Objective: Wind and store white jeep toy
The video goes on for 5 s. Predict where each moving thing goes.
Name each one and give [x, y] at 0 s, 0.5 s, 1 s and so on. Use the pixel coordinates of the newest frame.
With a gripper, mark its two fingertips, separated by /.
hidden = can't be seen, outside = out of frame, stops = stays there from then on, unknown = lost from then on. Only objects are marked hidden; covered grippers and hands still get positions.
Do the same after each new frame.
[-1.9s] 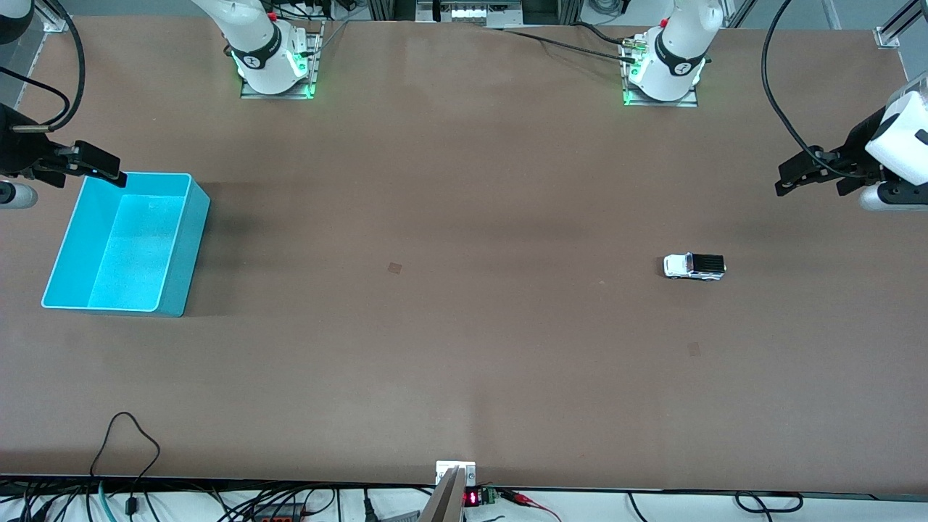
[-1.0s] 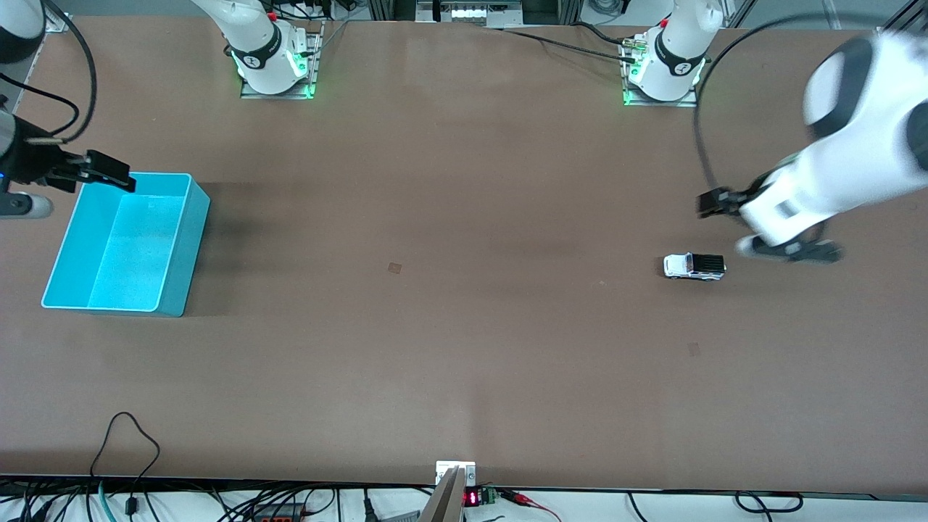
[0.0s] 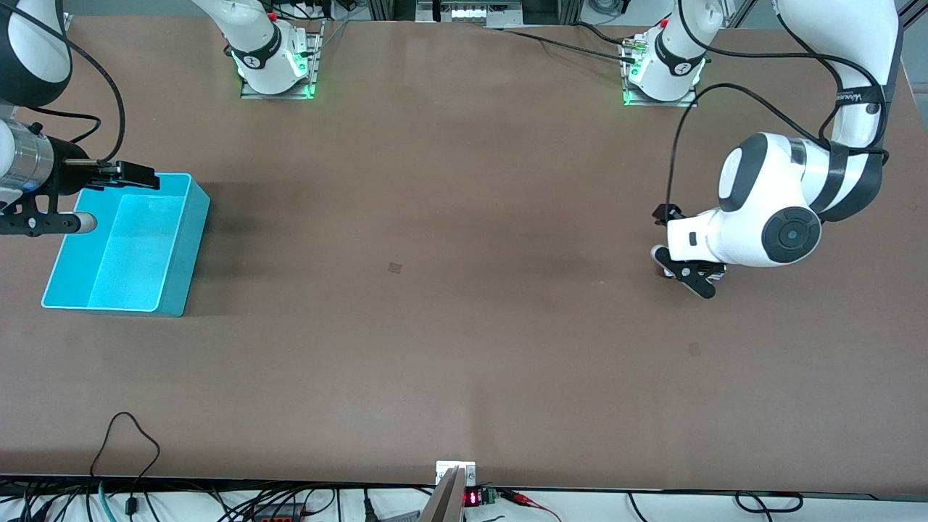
robot's left gripper: [660, 221]/[693, 248] [689, 242]/[702, 281] [701, 243]/[705, 283] [706, 245]/[709, 283] [707, 242]/[707, 279] [703, 241]/[705, 278] [700, 242]/[702, 278] [700, 252]/[701, 278] stops
robot's right gripper: [105, 185]/[155, 184] [105, 180]/[155, 180] [107, 176]/[155, 177] [109, 177]/[158, 177] [116, 176]/[163, 177] [137, 167]/[183, 167] [150, 158]/[194, 158] stops

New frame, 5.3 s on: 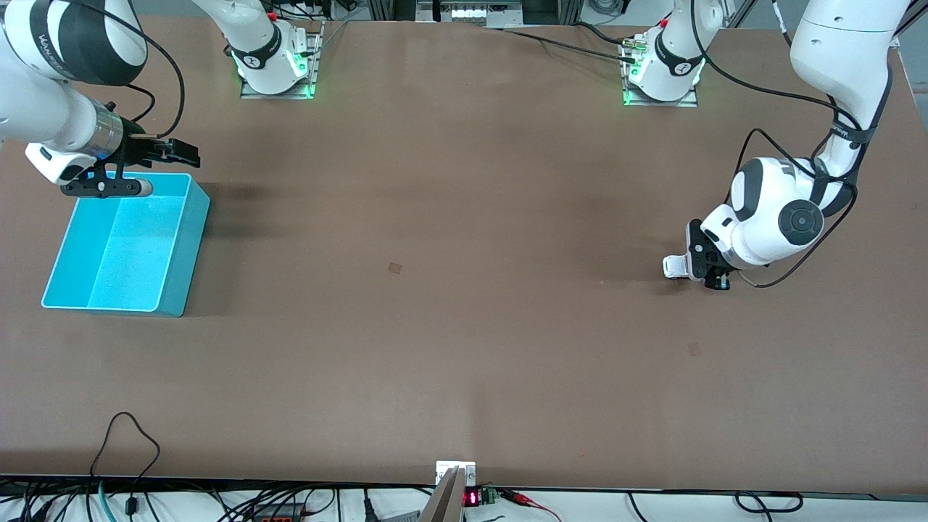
white jeep toy: [695, 267] [697, 267] [700, 267] [708, 267] [723, 266] [741, 265] [751, 265] [764, 265] [761, 265] [743, 265] [696, 265]
robot's left gripper: [698, 257]/[699, 277] [701, 257]/[703, 277] [704, 257]/[705, 277] [712, 257]/[715, 276] [729, 257]/[730, 276] [748, 256]/[749, 276] [757, 256]/[759, 276] [769, 256]/[772, 276] [772, 256]/[775, 276] [770, 244]/[771, 282] [770, 242]/[770, 281]

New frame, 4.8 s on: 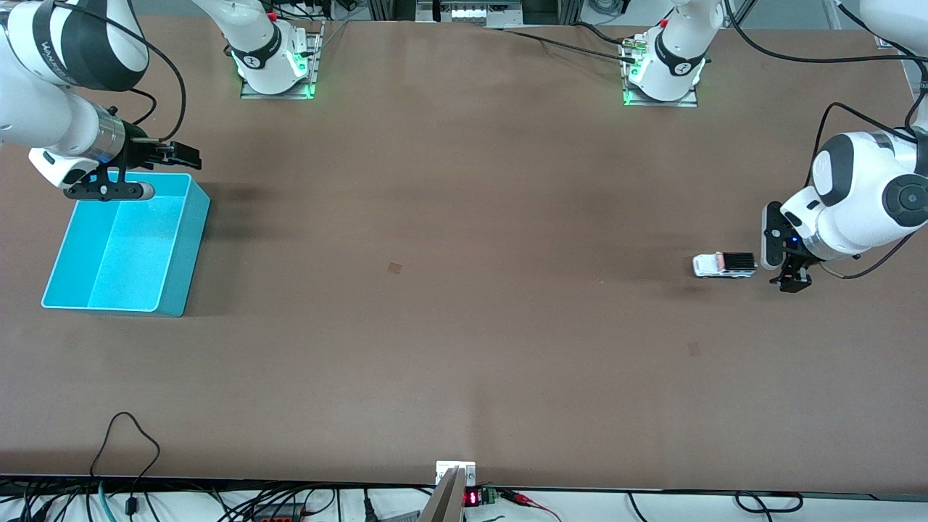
white jeep toy: [724, 265] [658, 264] [584, 264] [503, 264] [428, 264] [385, 264] [362, 263] [340, 263] stops
robot's left gripper: [773, 241]/[773, 280] [761, 241]/[758, 280] [747, 242]/[749, 283] [724, 245]/[737, 286] [718, 253]/[750, 288] [720, 267]/[765, 291] [740, 271]/[789, 280] [778, 249]/[832, 250] [786, 233]/[841, 231] [792, 231]/[849, 228] [794, 226]/[851, 223]
robot's right gripper: [153, 165]/[196, 165] [152, 165]/[196, 165] [152, 165]/[196, 165] [151, 165]/[194, 165] [149, 166]/[192, 166] [148, 167]/[191, 166] [156, 191]/[198, 179] [176, 219]/[209, 189] [244, 241]/[266, 203] [301, 271]/[311, 231] [319, 284]/[324, 246]

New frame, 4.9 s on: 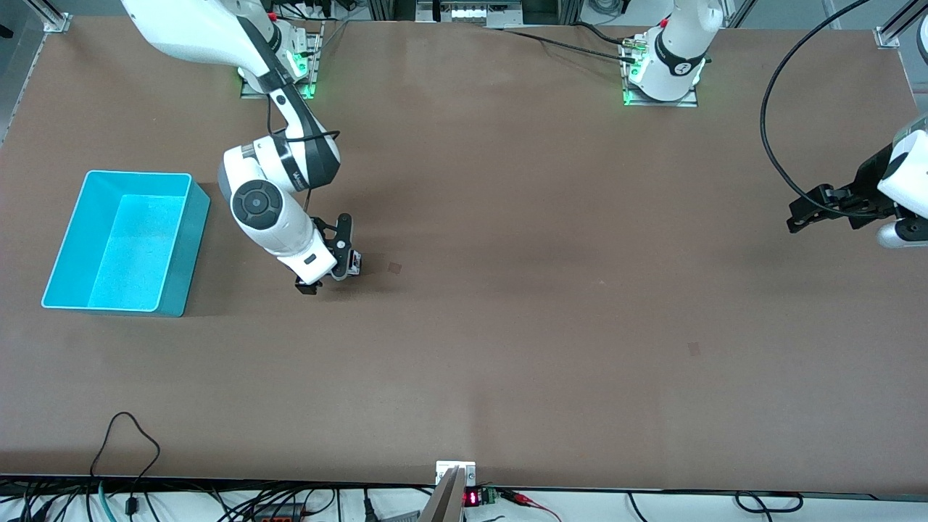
white jeep toy: [334, 262] [334, 262] [334, 262] [334, 262] [331, 265] [328, 268] [318, 271] [227, 272] [144, 263] [125, 254] [128, 245]
robot's left gripper: [792, 227]/[848, 224] [802, 220]/[861, 217] [799, 212]/[857, 210] [798, 212]/[855, 209] [792, 205]/[849, 203] [791, 202]/[848, 199] stops
robot's right gripper: [316, 283]/[321, 245] [326, 286]/[330, 249] [332, 285]/[335, 248] [335, 282]/[338, 245] [336, 279]/[338, 246] [338, 273]/[339, 253] [321, 281]/[324, 261] [223, 282]/[233, 261] [122, 272]/[141, 255] [92, 255]/[116, 244] [110, 252]/[134, 247]

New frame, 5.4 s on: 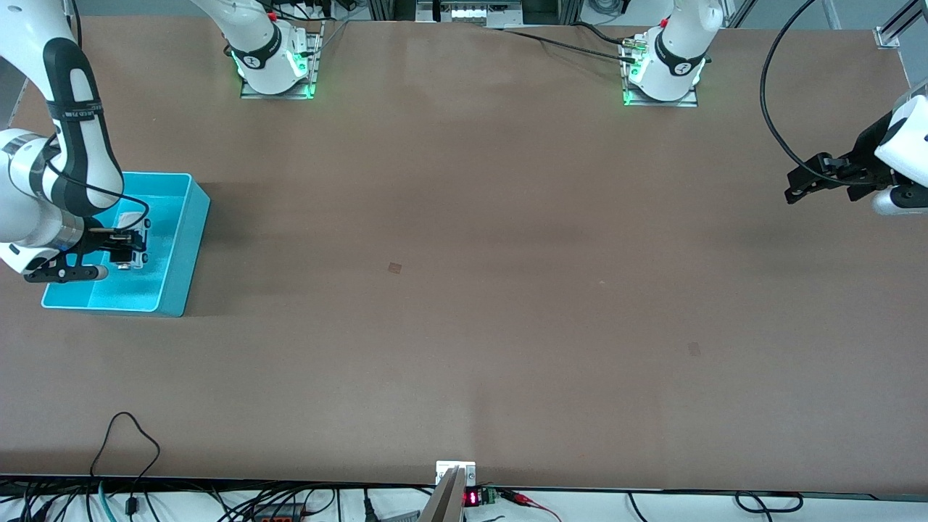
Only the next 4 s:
white jeep toy: [130, 239] [137, 242] [143, 244] [147, 244] stops
robot's right gripper: [117, 248]/[139, 247] [128, 247]/[149, 248] [133, 250]/[153, 251] [136, 250]/[157, 250] [123, 251]/[160, 251] [101, 258]/[142, 256] [55, 252]/[102, 247] [20, 228]/[81, 215] [46, 192]/[105, 182]

